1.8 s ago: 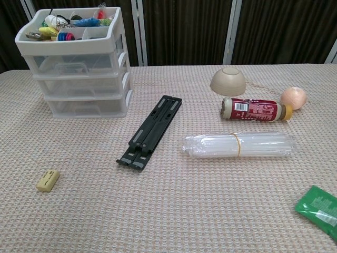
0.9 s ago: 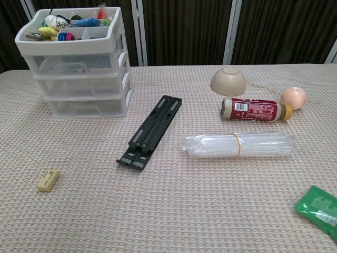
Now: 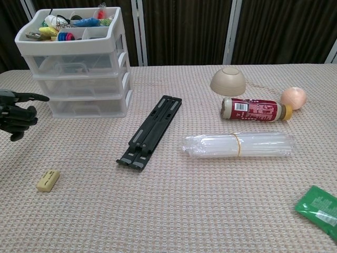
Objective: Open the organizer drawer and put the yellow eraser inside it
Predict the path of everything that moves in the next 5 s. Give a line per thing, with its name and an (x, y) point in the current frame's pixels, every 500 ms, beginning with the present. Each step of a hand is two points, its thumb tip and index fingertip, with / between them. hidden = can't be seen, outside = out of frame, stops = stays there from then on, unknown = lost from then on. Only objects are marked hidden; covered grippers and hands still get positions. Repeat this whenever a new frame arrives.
five-fingered robot hand: (13, 139)/(48, 99) (52, 141)/(77, 107) (63, 141)/(83, 110) (71, 140)/(89, 111) (79, 138)/(97, 112) (80, 137)/(98, 113) (76, 140)/(97, 115) (73, 142)/(94, 116) (76, 139)/(94, 114) (81, 138)/(100, 114) (82, 138)/(102, 114)

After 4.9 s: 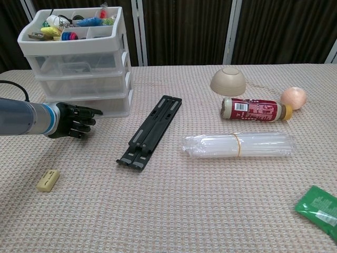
clear plastic drawer: (92, 101) (91, 103) (91, 103) (91, 103) (91, 103) (91, 103) (91, 104) (85, 118) (81, 126) stops
five-fingered robot hand: (83, 137)/(102, 113) (81, 142)/(104, 118) (69, 146)/(100, 119) (43, 129)/(84, 101) (33, 129)/(78, 103) (35, 126)/(79, 101) (35, 129)/(78, 103) (33, 127)/(69, 114) (30, 122)/(61, 118) (25, 115)/(58, 113) (11, 176)/(34, 140)

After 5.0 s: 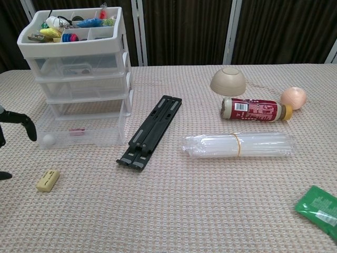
yellow eraser: (48, 180) (48, 180) (48, 180) (48, 181) (53, 171) (63, 145) (85, 114) (107, 131) (105, 130) stops
five-fingered robot hand: (11, 176)/(34, 140) (11, 184)/(29, 160) (27, 186)/(43, 162) (38, 190)/(52, 166) (48, 181)/(60, 160) (59, 155)/(70, 134) (76, 115)/(85, 95) (70, 108)/(86, 98) (53, 117)/(73, 115) (47, 132)/(68, 123) (46, 142)/(67, 132)

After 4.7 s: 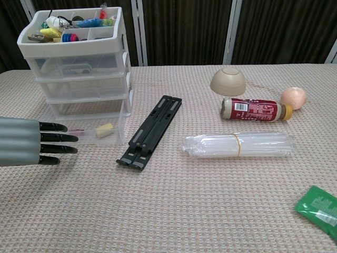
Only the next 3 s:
yellow eraser: (105, 130) (105, 130) (105, 130) (105, 130) (106, 123) (108, 113) (111, 105)
clear plastic drawer: (81, 126) (81, 126) (81, 126) (81, 126) (84, 119) (88, 109) (91, 102)
five-fingered robot hand: (45, 138)/(66, 130) (46, 144)/(67, 133) (50, 145)/(73, 133) (52, 148)/(77, 134) (51, 149)/(78, 126) (54, 141)/(79, 113) (59, 131)/(79, 103)

